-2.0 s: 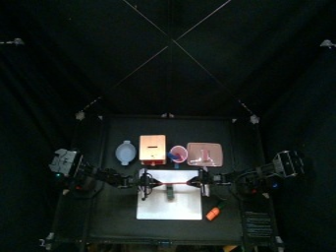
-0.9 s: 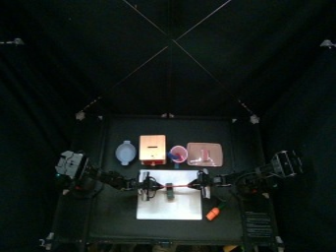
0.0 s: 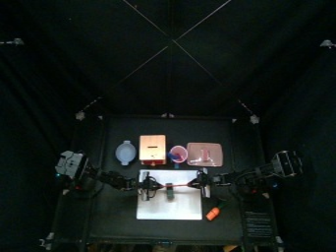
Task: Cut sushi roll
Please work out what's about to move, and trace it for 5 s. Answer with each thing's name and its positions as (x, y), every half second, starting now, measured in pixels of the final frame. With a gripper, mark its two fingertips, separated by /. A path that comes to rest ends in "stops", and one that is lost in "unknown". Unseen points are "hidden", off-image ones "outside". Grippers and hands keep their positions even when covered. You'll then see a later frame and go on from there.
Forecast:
thin red cutter: (176, 186) (175, 185) (174, 185) (174, 184) (175, 185) (175, 188) (175, 189) (175, 191) (174, 192) (174, 193) (175, 195)
left gripper: (164, 186)/(164, 187) (163, 185)/(163, 187) (162, 185)/(162, 186) (162, 183)/(162, 185) (163, 184)/(163, 186) (163, 188)/(163, 190) (163, 189)/(163, 191) (163, 190)/(163, 192) (162, 191)/(162, 193) (162, 192)/(162, 194) (163, 195)/(163, 196)
right gripper: (187, 184)/(187, 186) (186, 184)/(186, 185) (186, 184)/(186, 185) (186, 183)/(186, 184) (186, 183)/(186, 185) (186, 186)/(186, 188) (186, 187)/(186, 189) (186, 189)/(186, 191) (186, 190)/(186, 192) (186, 191)/(186, 193) (187, 194)/(187, 196)

